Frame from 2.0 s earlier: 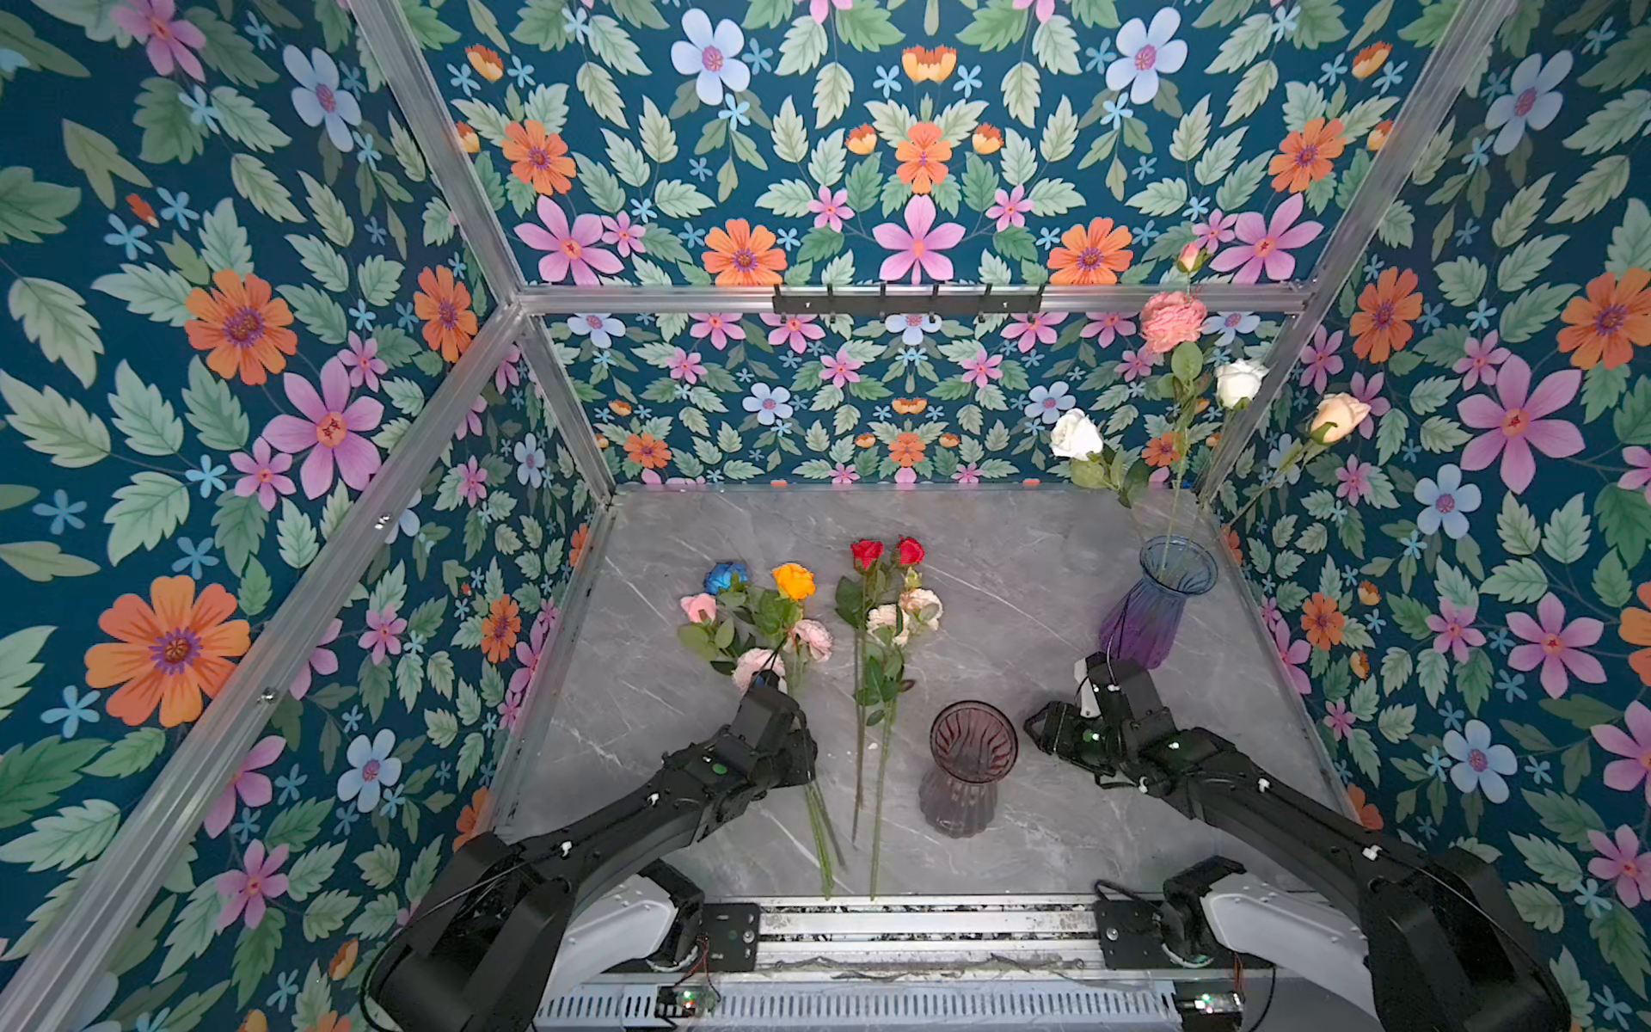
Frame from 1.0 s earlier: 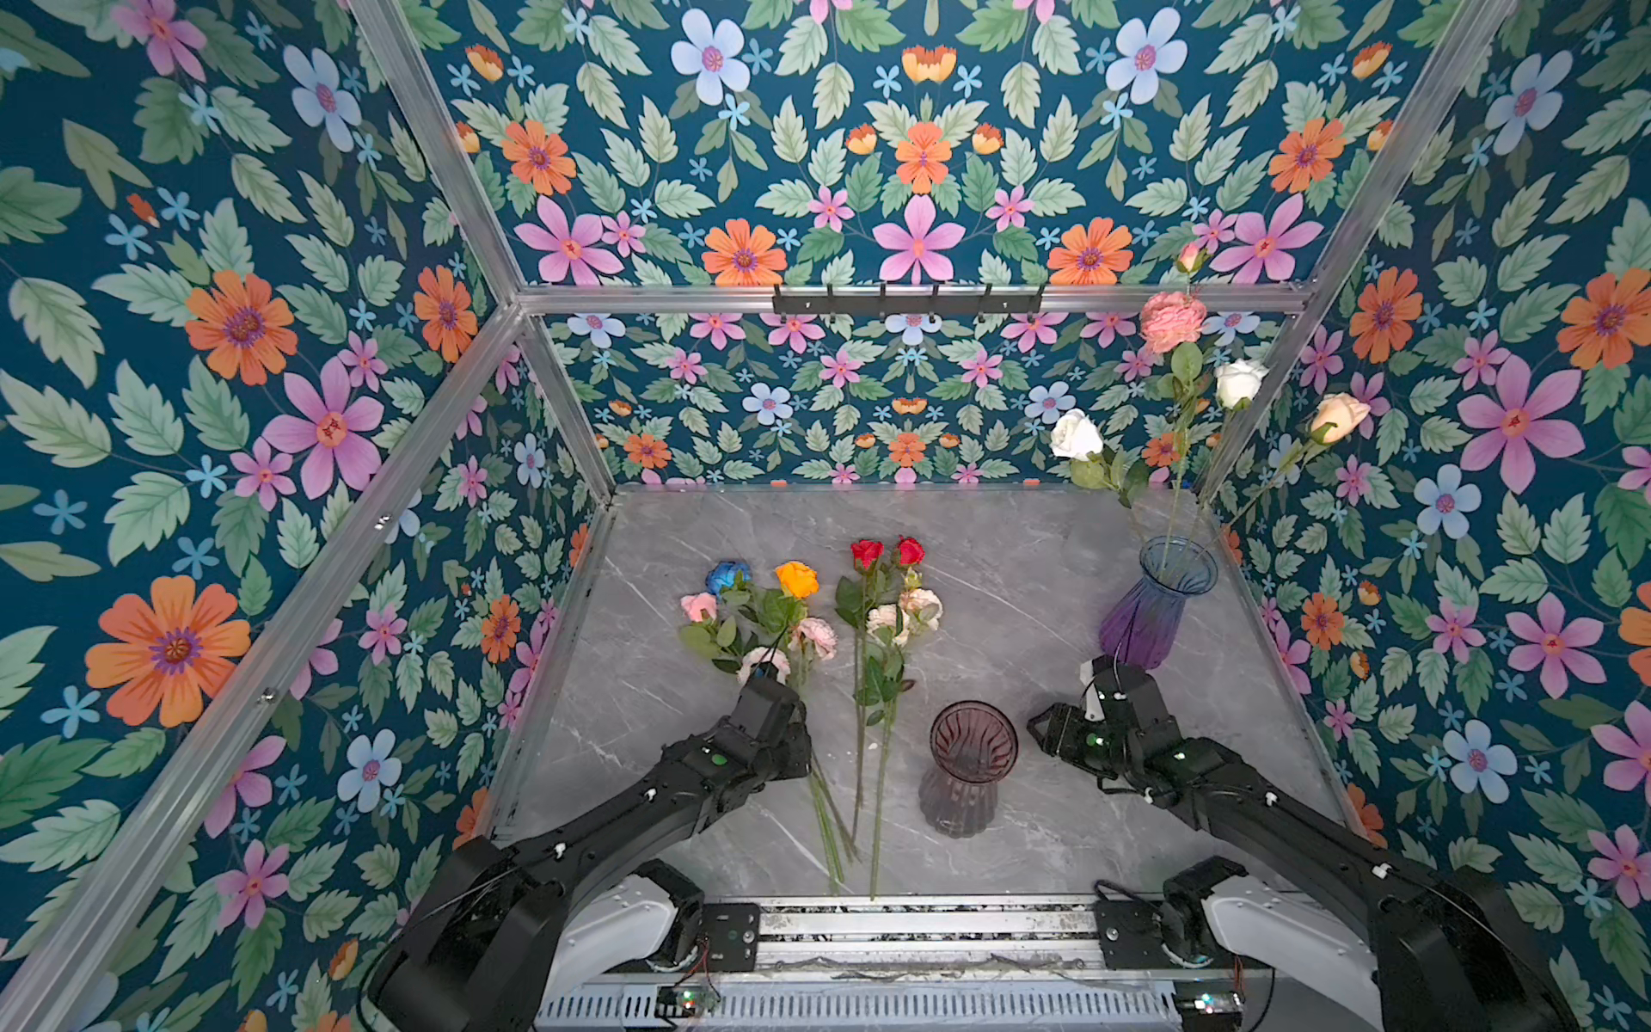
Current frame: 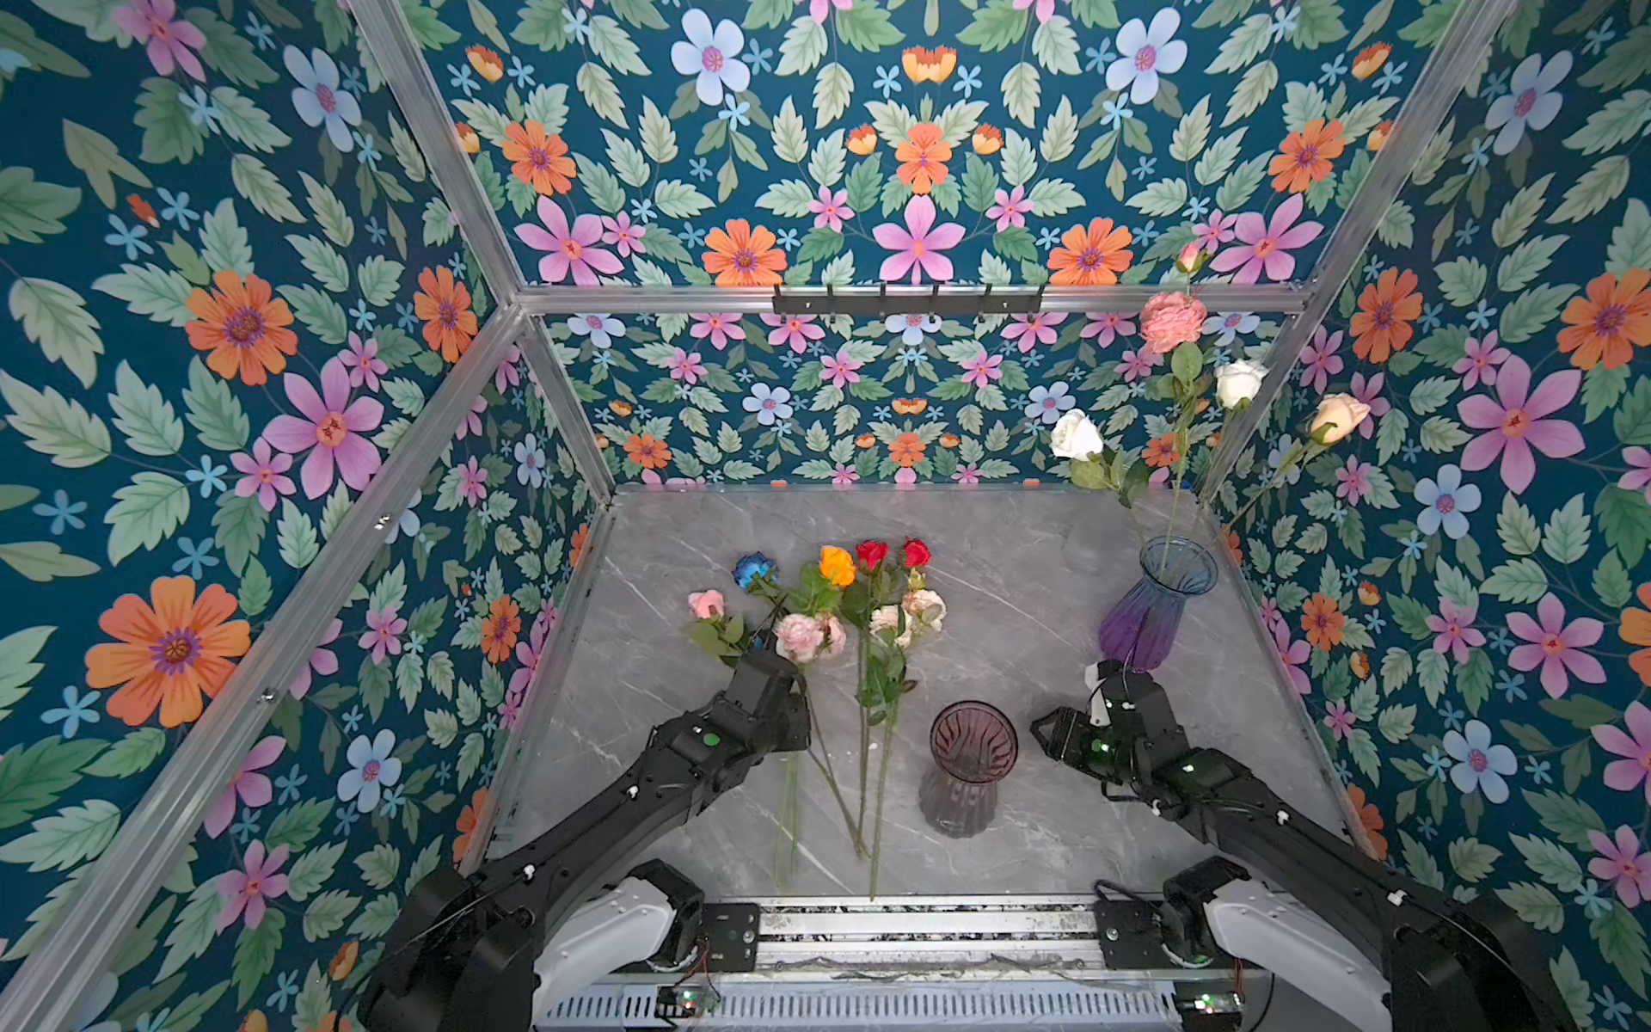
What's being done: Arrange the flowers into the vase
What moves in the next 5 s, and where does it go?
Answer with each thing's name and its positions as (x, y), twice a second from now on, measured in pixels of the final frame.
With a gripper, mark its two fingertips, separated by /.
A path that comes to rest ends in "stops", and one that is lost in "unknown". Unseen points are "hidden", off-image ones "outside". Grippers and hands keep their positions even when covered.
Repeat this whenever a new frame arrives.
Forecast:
yellow rose: (810, 686) (805, 692) (805, 694) (805, 694) (806, 692) (807, 689) (802, 645) (818, 485) (937, 459) (1047, 565) (1043, 655)
robot's left gripper: (788, 712)/(803, 712) (797, 712)/(815, 710) (792, 743)/(809, 741) (789, 719)/(804, 718) (783, 732)/(797, 731) (788, 727)/(791, 727) (794, 689)/(796, 689) (825, 571)/(827, 571) (974, 554)/(975, 556) (982, 655)/(983, 658) (961, 640)/(984, 686)

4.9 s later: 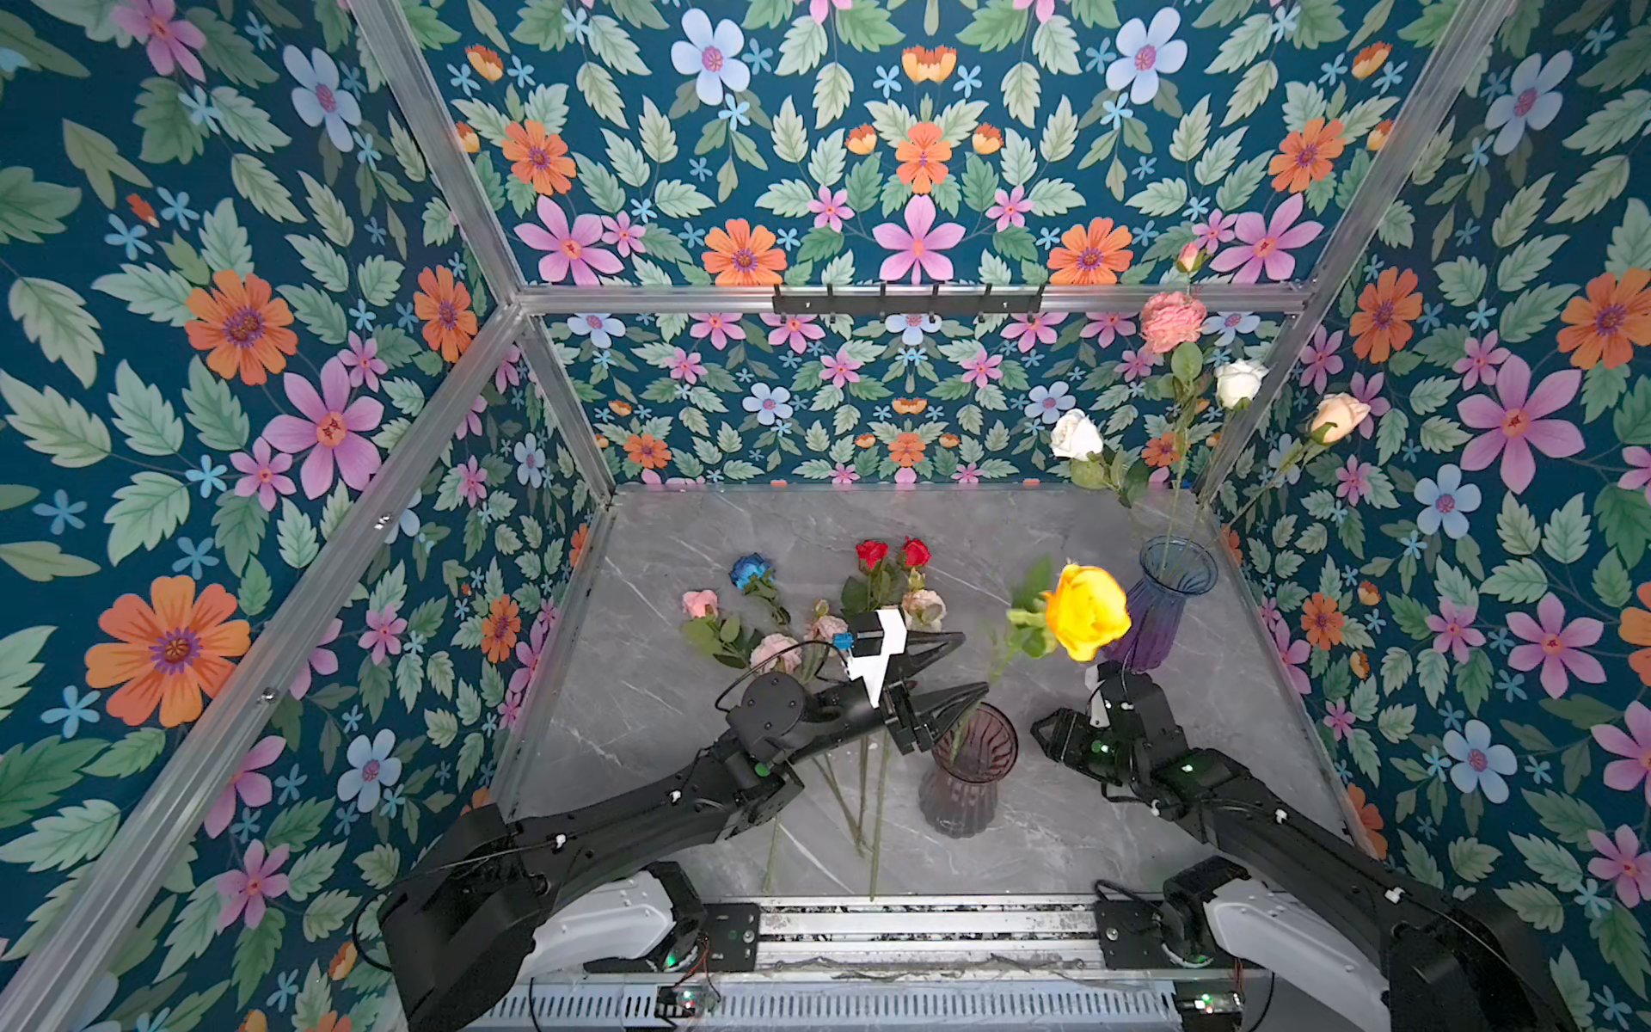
yellow rose: (1037, 658) (1068, 645) stops
pale pink multi-bloom flower stem: (795, 715) (795, 715) (795, 715) (795, 715) (795, 715) (798, 716) (811, 666) (829, 580) (866, 525) (960, 590) (967, 618)
robot's left gripper: (963, 637)/(986, 684) (881, 657)/(910, 683) (773, 733)/(801, 726) (759, 749)/(789, 741) (777, 750)/(801, 746) (791, 738)/(798, 737) (790, 720)/(795, 720) (810, 632)/(814, 632) (895, 590)/(896, 594) (956, 641)/(958, 648) (957, 658)/(960, 665)
robot's right gripper: (1035, 728)/(1062, 740) (1033, 716)/(1059, 729) (1057, 726)/(1081, 737) (1066, 737)/(1090, 749) stops

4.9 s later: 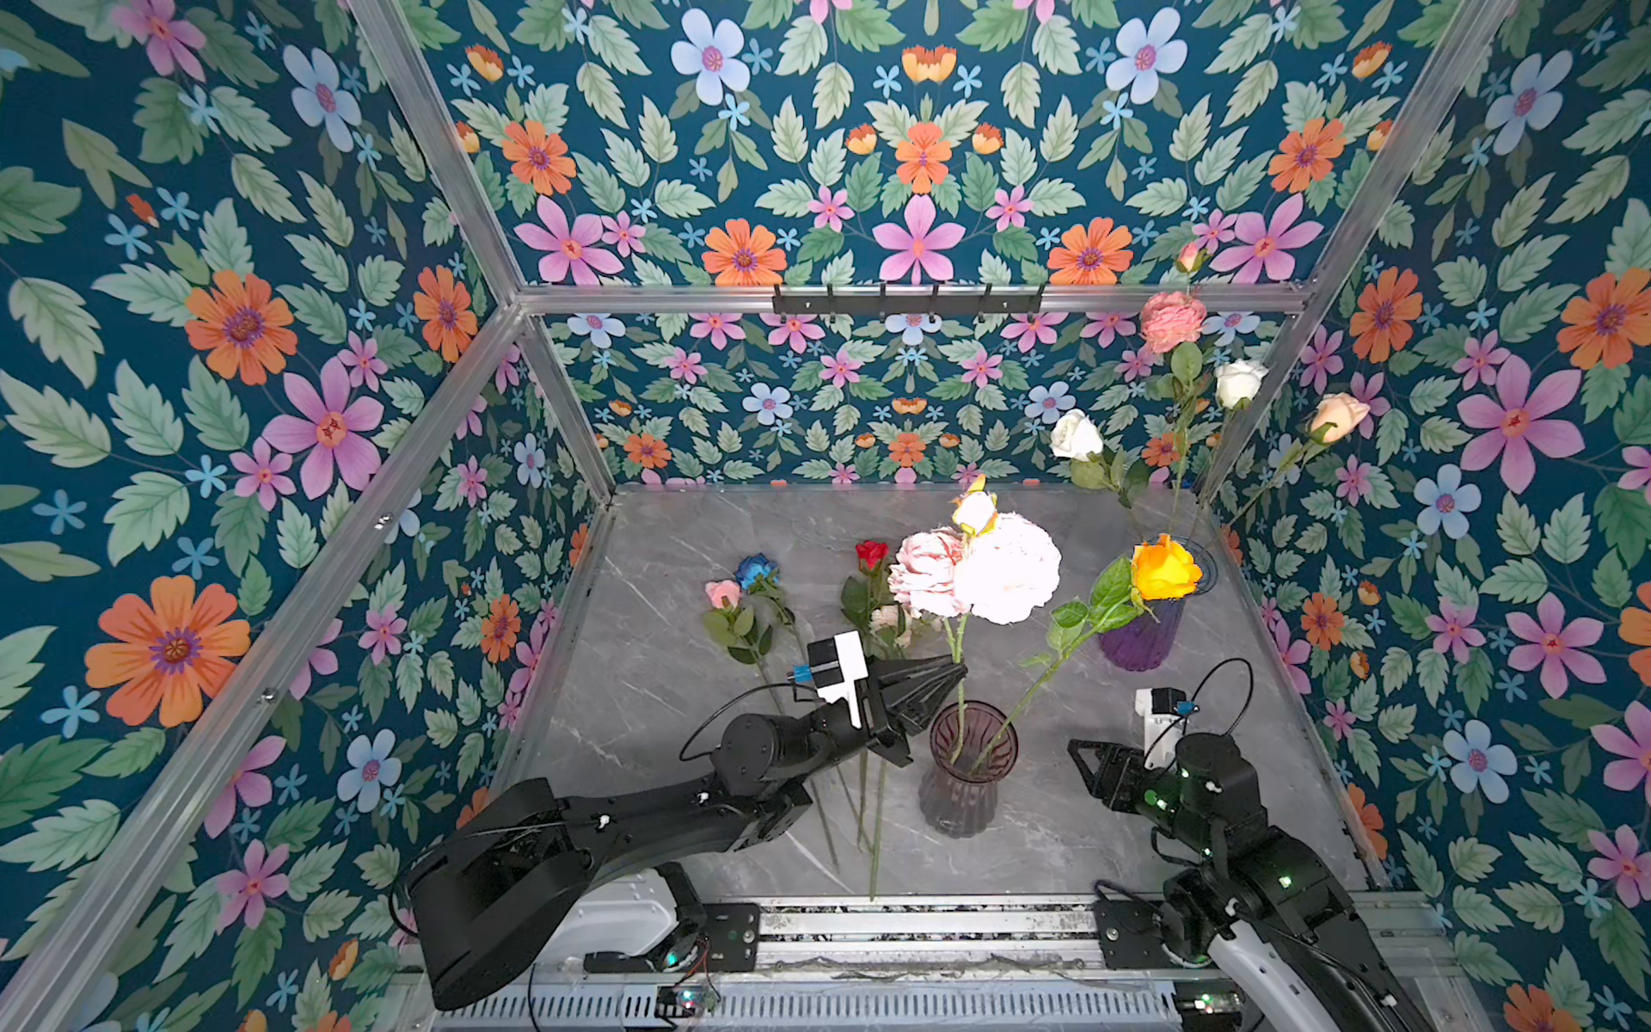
pale pink multi-bloom flower stem: (970, 619) (957, 614) (929, 676) (983, 668) stops
single pink rose: (774, 704) (774, 704) (774, 704) (774, 704) (774, 704) (774, 704) (774, 704) (774, 704) (774, 696) (766, 634) (803, 562)
robot's left gripper: (960, 656)/(962, 663) (950, 655)/(956, 667) (944, 621)/(981, 650) (967, 625)/(1020, 664) (899, 660)/(953, 707) (823, 664)/(885, 691) (756, 692)/(802, 682) (758, 698)/(788, 685) (776, 693)/(781, 690) (774, 631)/(776, 630) (808, 577)/(809, 577)

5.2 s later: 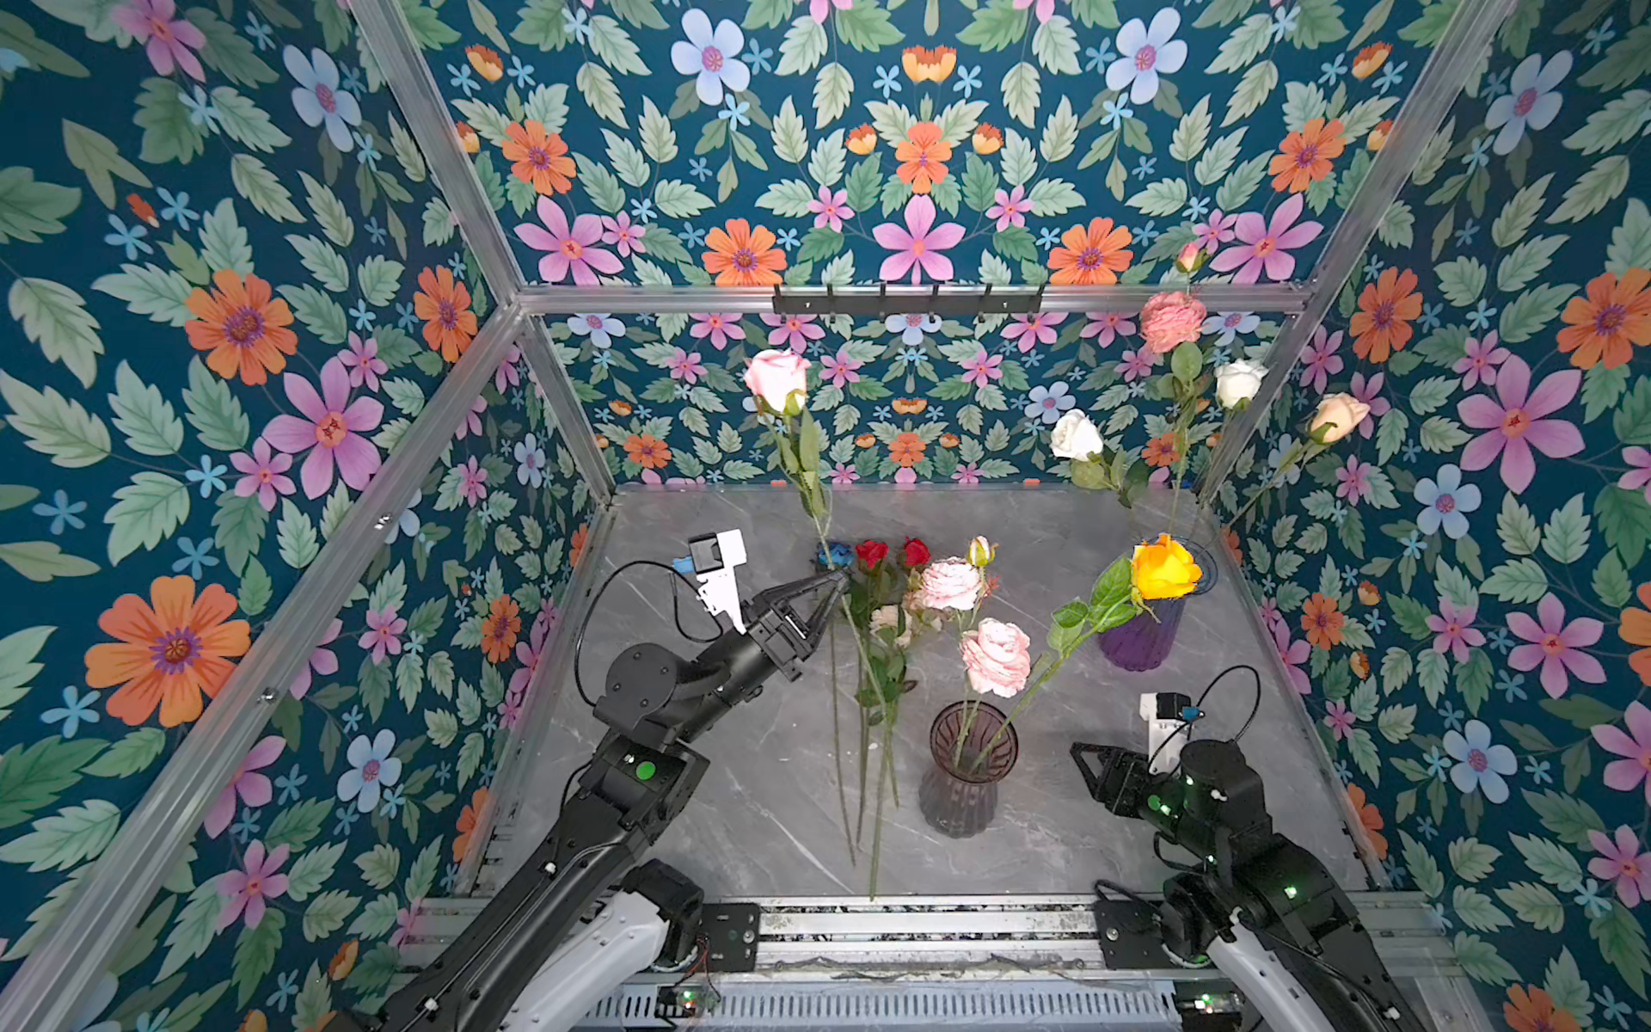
single pink rose: (823, 534) (864, 508) (912, 517) (963, 535) (985, 558) (910, 602) (907, 646) stops
robot's left gripper: (843, 573)/(844, 573) (892, 574)/(893, 575) (933, 550)/(934, 552) (992, 588)/(993, 590) (990, 629)/(991, 631) (929, 650)/(931, 652) (935, 650)/(950, 666) (933, 665)/(986, 698) (895, 694)/(946, 729) (884, 755)/(924, 808) (917, 800)/(965, 864)

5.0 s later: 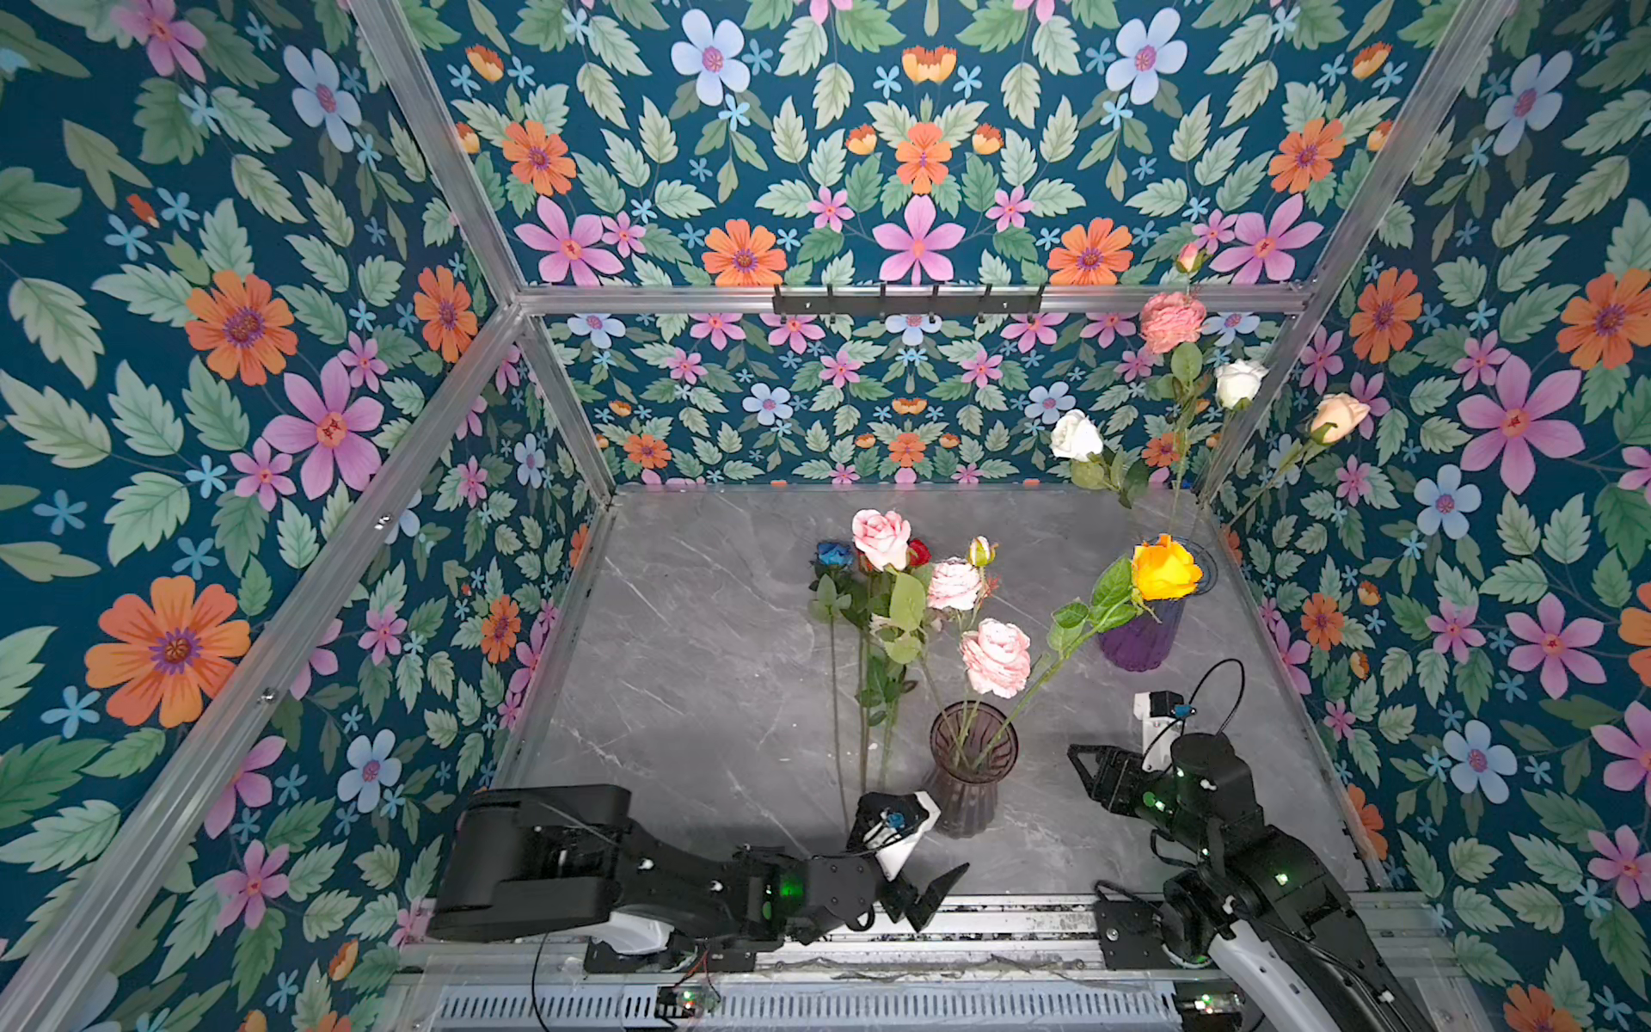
yellow rose: (1076, 642) (1070, 624) (1064, 605) (1058, 586) (1057, 554) (1060, 542) stops
pale pink multi-bloom flower stem: (975, 658) (972, 644) (968, 630) (965, 617) (969, 585) (975, 573) stops
single pink rose: (913, 637) (909, 627) (905, 617) (900, 606) (911, 574) (918, 560) stops
smoky red glass vase: (967, 766) (967, 751) (967, 735) (967, 720) (969, 685) (975, 671) stops
robot's left gripper: (917, 800)/(965, 864) (920, 777)/(983, 821) (921, 765)/(983, 803) (925, 724)/(981, 752) (921, 689)/(975, 717) (944, 687)/(990, 731) (944, 683)/(990, 727) (928, 685)/(976, 729) (918, 678)/(967, 721) (906, 685)/(954, 727) (900, 686)/(949, 727)
robot's right gripper: (1070, 750)/(1097, 757) (1070, 750)/(1097, 757) (1070, 750)/(1097, 757) (1070, 750)/(1097, 757) (1069, 750)/(1096, 757) (1071, 744)/(1098, 751) (1071, 622)/(1085, 625) (1065, 539)/(1081, 542) (1083, 533)/(1096, 540) (1067, 524)/(1078, 530) (1068, 518)/(1069, 519)

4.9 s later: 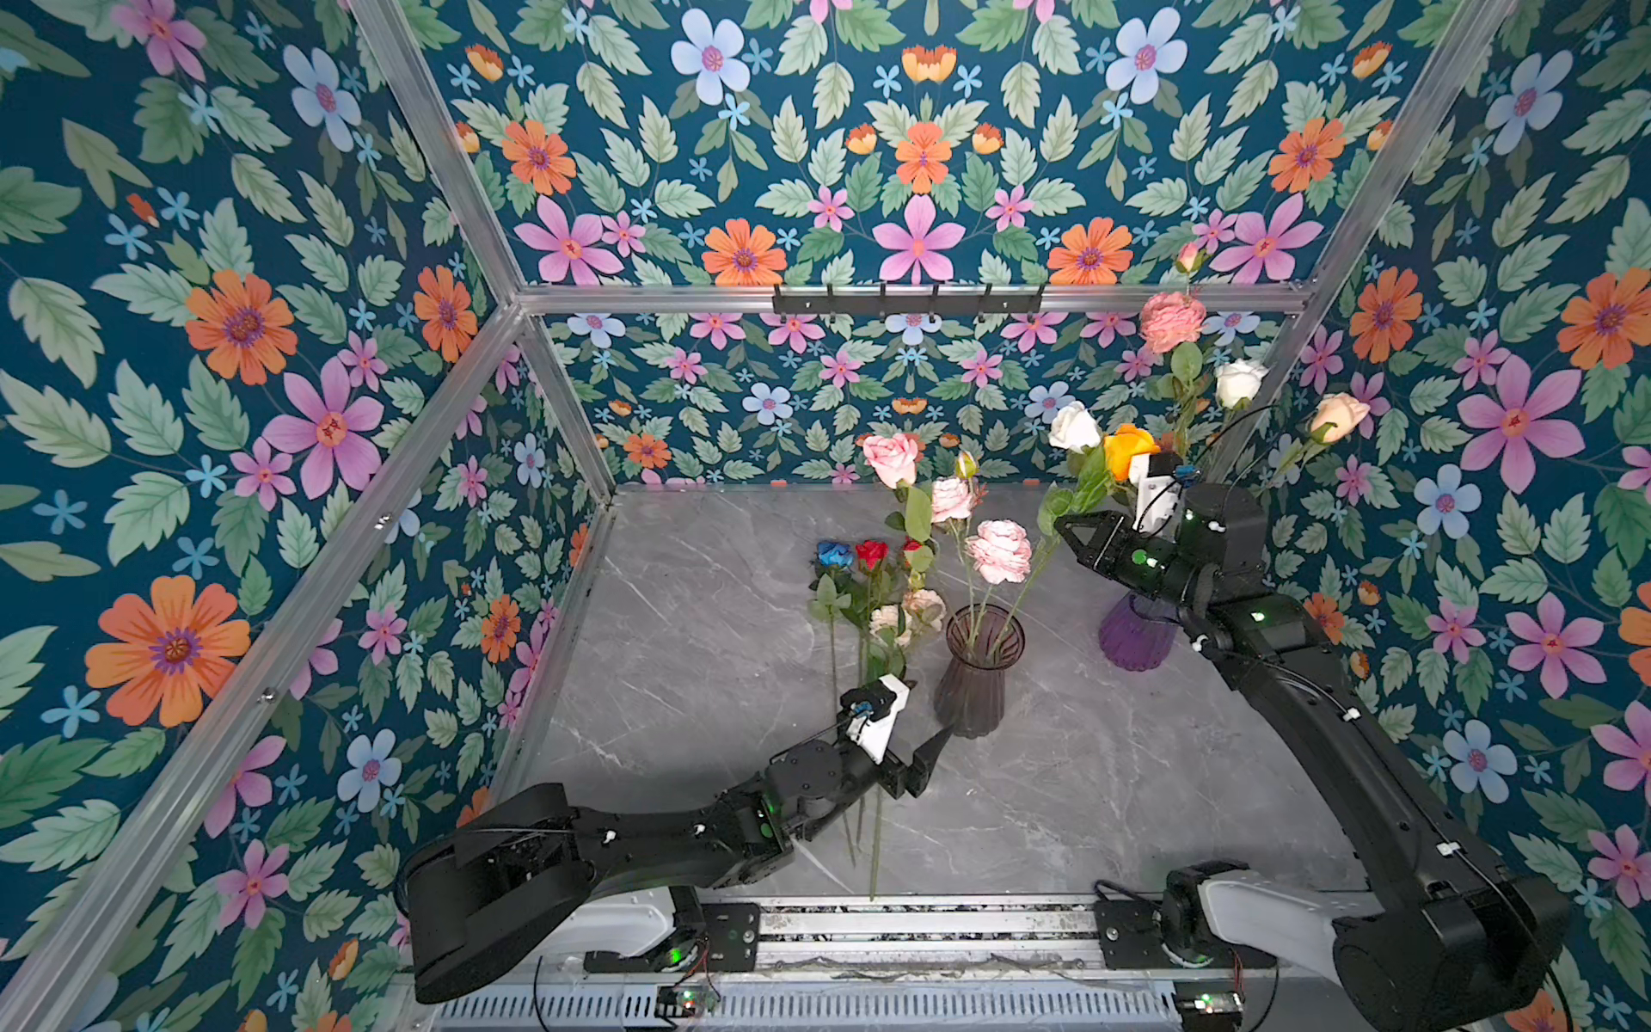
yellow rose: (1060, 539) (1078, 521) (1016, 544) (968, 535) (948, 530) (942, 528) (945, 518) (946, 497) (932, 468) (931, 440) (934, 417)
pale pink multi-bloom flower stem: (978, 573) (978, 570) (967, 570) (969, 568) (975, 569) (980, 570) (981, 557) (983, 531) (966, 497) (967, 466) (967, 438)
single pink rose: (921, 560) (918, 565) (911, 570) (913, 568) (916, 566) (919, 564) (922, 553) (923, 531) (913, 502) (920, 472) (926, 443)
smoky red glass vase: (978, 671) (978, 671) (978, 671) (978, 671) (978, 671) (978, 670) (982, 654) (985, 625) (975, 584) (977, 552) (980, 523)
robot's left gripper: (902, 684)/(950, 726) (901, 685)/(950, 727) (901, 683)/(949, 724) (895, 684)/(944, 725) (907, 678)/(958, 720) (931, 675)/(988, 717) (939, 654)/(994, 685) (939, 630)/(994, 655) (928, 597)/(983, 610) (934, 570)/(988, 581) (938, 539)/(989, 549)
robot's right gripper: (1064, 518)/(1068, 520) (1089, 514)/(1091, 514) (1029, 530)/(1032, 527) (977, 521)/(995, 508) (1025, 584)/(1056, 564) (1067, 715)/(1097, 706) (1064, 749)/(1092, 749) stops

